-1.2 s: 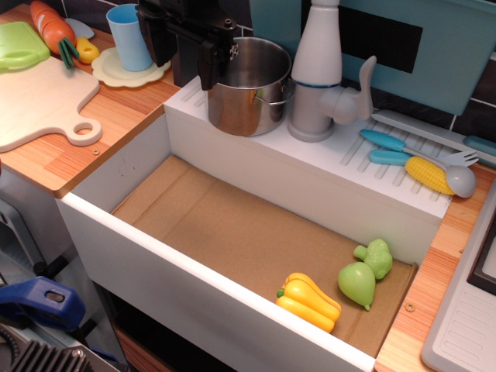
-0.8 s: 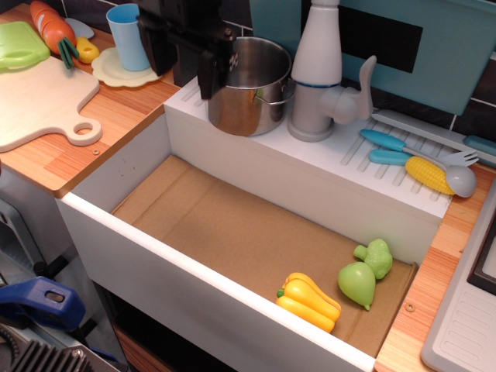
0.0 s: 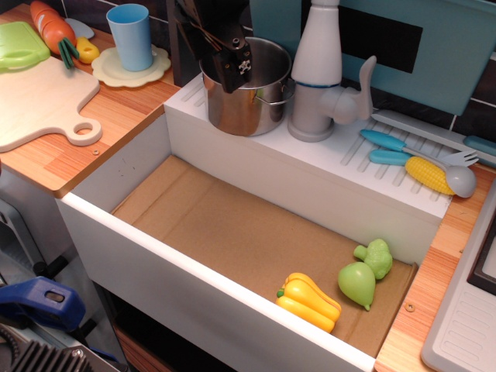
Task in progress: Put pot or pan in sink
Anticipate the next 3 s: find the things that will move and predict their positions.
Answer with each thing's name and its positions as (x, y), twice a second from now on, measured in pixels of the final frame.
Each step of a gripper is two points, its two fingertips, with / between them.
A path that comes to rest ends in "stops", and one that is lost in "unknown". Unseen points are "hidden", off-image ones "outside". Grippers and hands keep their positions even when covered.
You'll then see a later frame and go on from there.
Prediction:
stainless steel pot: (247, 87) (247, 87) (245, 88) (239, 88) (221, 104) (200, 125) (180, 146)
black robot gripper: (198, 61)/(229, 92) (224, 78)/(255, 108) (231, 96)/(262, 126) (237, 106)/(262, 131) (233, 124)/(252, 142) (226, 144)/(240, 157) (219, 165)/(227, 171)

